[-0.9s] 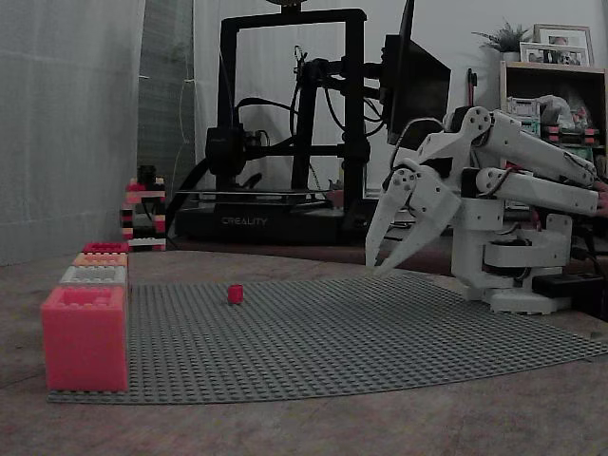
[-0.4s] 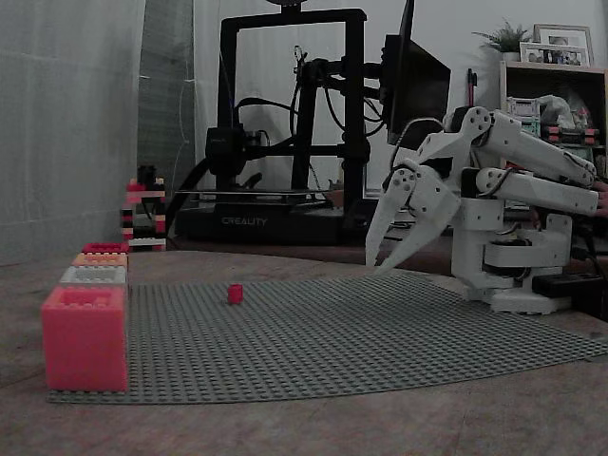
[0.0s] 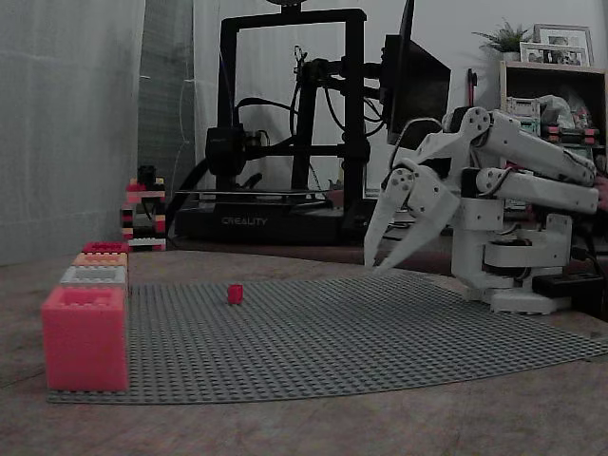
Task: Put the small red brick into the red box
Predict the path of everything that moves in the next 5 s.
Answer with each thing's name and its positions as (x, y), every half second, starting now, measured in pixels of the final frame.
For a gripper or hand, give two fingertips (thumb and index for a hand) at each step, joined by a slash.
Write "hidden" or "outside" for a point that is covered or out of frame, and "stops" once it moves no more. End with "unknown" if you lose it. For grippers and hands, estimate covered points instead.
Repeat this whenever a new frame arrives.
small red brick: (235, 294) (235, 294) (235, 294) (235, 294) (210, 278) (149, 238) hidden hidden hidden hidden hidden
human hand: (596, 189)/(591, 180) (571, 148)/(568, 142) (558, 144)/(556, 137) (549, 143)/(547, 135) (544, 146)/(545, 138) (535, 149)/(543, 139) (531, 151)/(542, 140) (543, 155)/(554, 145) (575, 167)/(586, 158) (590, 180)/(600, 176) outside
gripper: (372, 271)/(372, 271) (314, 239)/(294, 229) (268, 280)/(244, 276) (248, 295)/(226, 291) (231, 293)/(225, 291) (133, 218)/(129, 214) (114, 235)/(111, 230) (113, 236)/(107, 227) (264, 232)/(264, 232) (367, 276)/(367, 276) (375, 269)/(375, 269)

